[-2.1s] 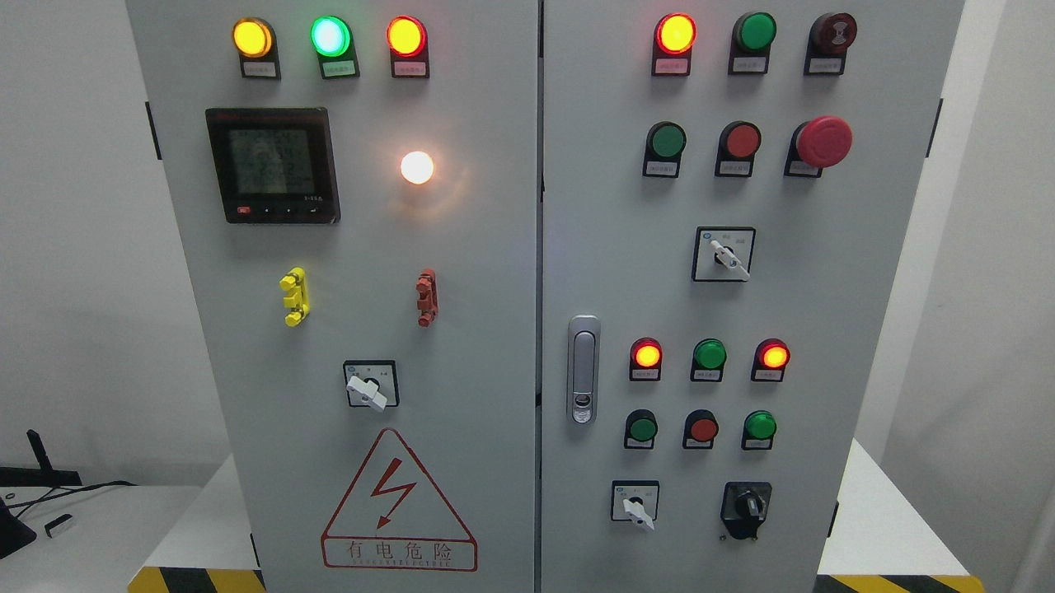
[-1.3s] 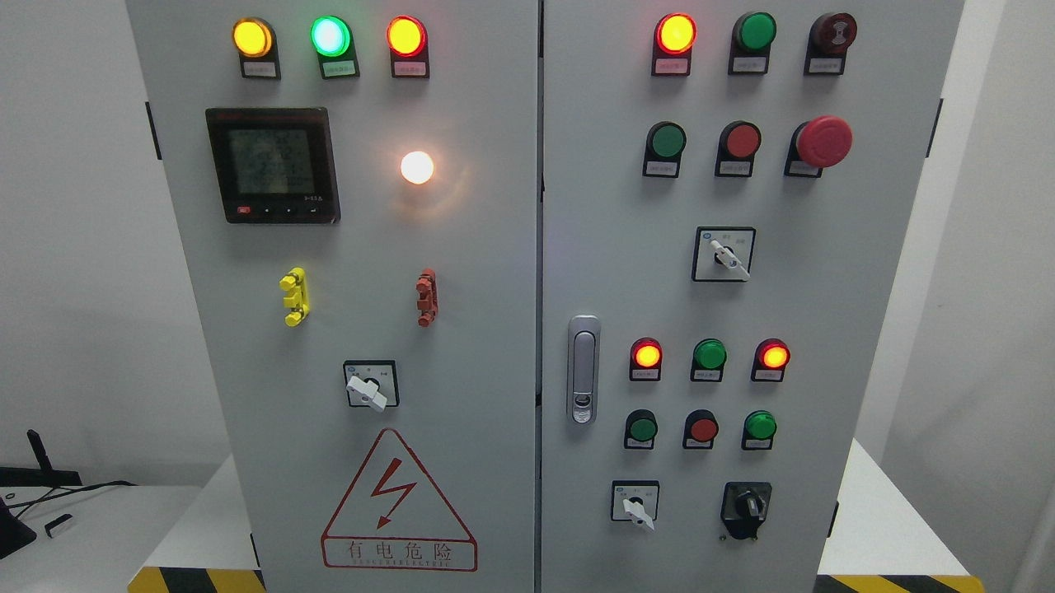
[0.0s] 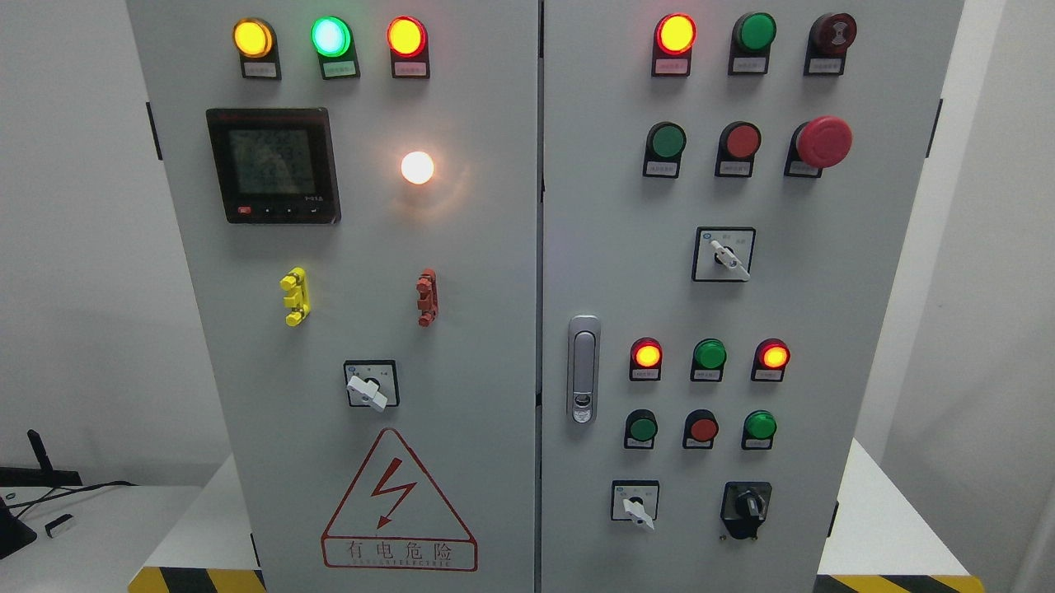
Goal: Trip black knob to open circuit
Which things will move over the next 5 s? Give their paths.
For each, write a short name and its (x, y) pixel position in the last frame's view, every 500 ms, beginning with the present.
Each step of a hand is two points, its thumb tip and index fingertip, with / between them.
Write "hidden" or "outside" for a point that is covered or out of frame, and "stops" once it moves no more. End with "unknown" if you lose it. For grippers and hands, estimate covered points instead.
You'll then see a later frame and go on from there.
robot hand: outside outside outside outside outside outside outside (806, 585)/(828, 567) (786, 572)/(806, 553) (773, 558)/(792, 541) (764, 551)/(783, 535)

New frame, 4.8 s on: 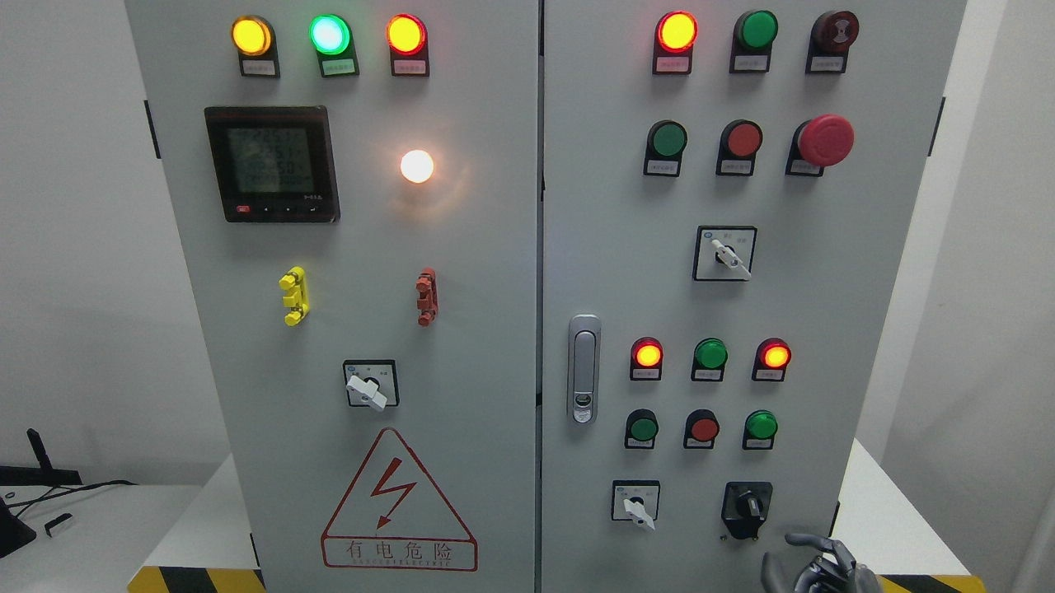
robot hand: (767, 553)/(786, 537) (760, 549)/(778, 532) (756, 542)/(774, 525) (753, 537)/(771, 522) (752, 535)/(768, 522) (747, 535)/(764, 522) (742, 535)/(760, 523) (739, 535)/(758, 523) stops

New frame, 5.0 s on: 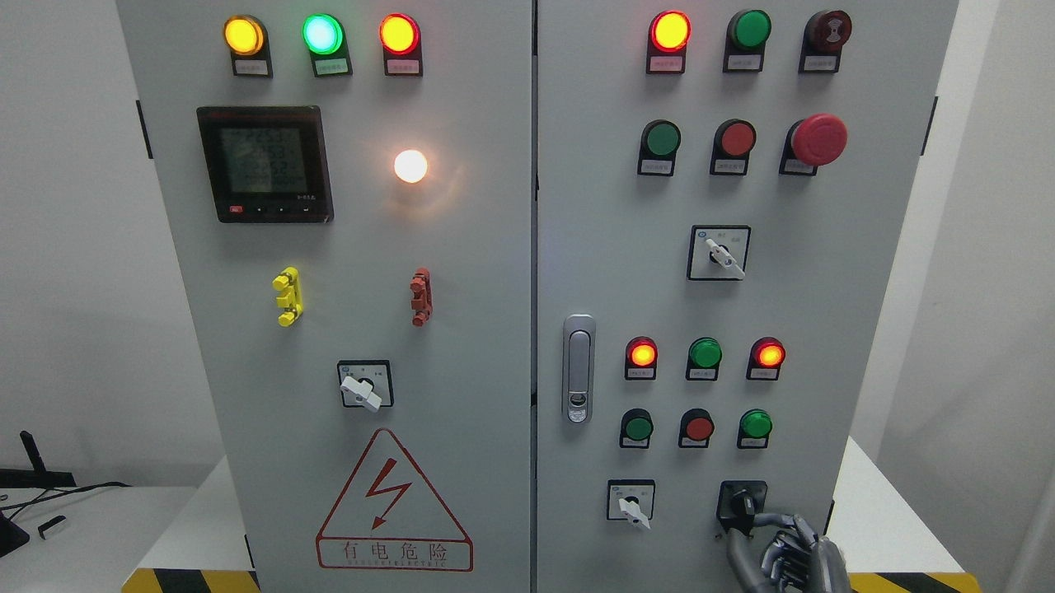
black rotary knob: (743, 509) (738, 507) (736, 506) (731, 505) (728, 504) stops
robot hand: (734, 530)/(752, 519) (727, 530)/(748, 519) (723, 530)/(745, 519) (717, 530)/(741, 518) (712, 528)/(738, 516) stops

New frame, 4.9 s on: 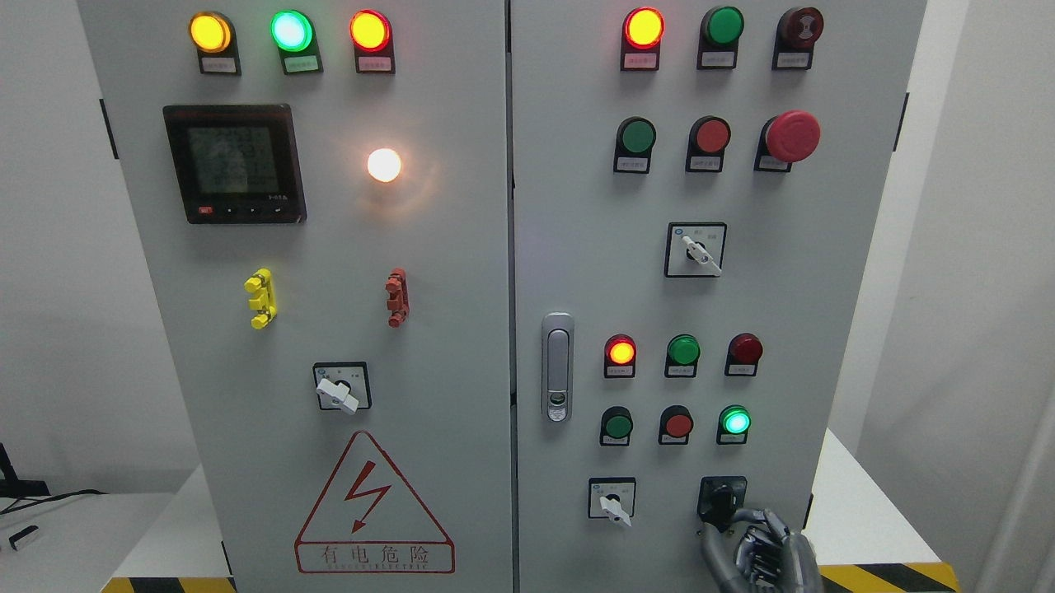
black rotary knob: (722, 502) (721, 502) (720, 502) (721, 502) (721, 502) (722, 502) (722, 502) (725, 504) (729, 504) (737, 506) (744, 507)
robot hand: (709, 525)/(734, 514) (708, 525)/(734, 514) (707, 525)/(734, 514) (707, 525)/(734, 514) (709, 525)/(734, 513) (710, 525)/(735, 512) (710, 525)/(735, 511) (717, 524)/(733, 508) (721, 525)/(737, 510) (738, 528)/(753, 513) (753, 539)/(766, 520)

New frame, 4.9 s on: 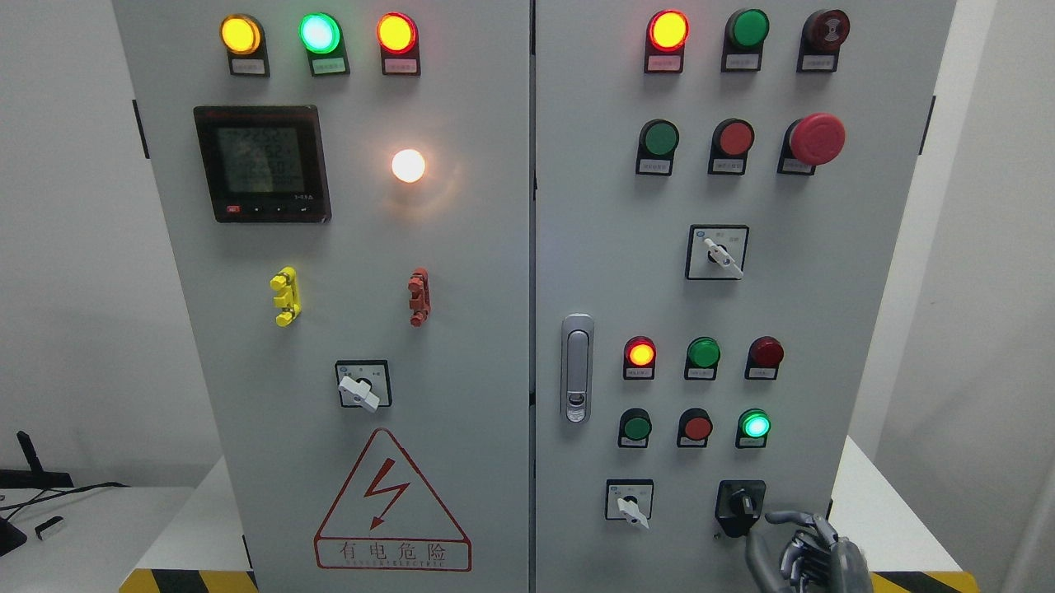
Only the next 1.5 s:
robot hand: (753, 530)/(767, 516) (751, 575)/(764, 540) outside outside

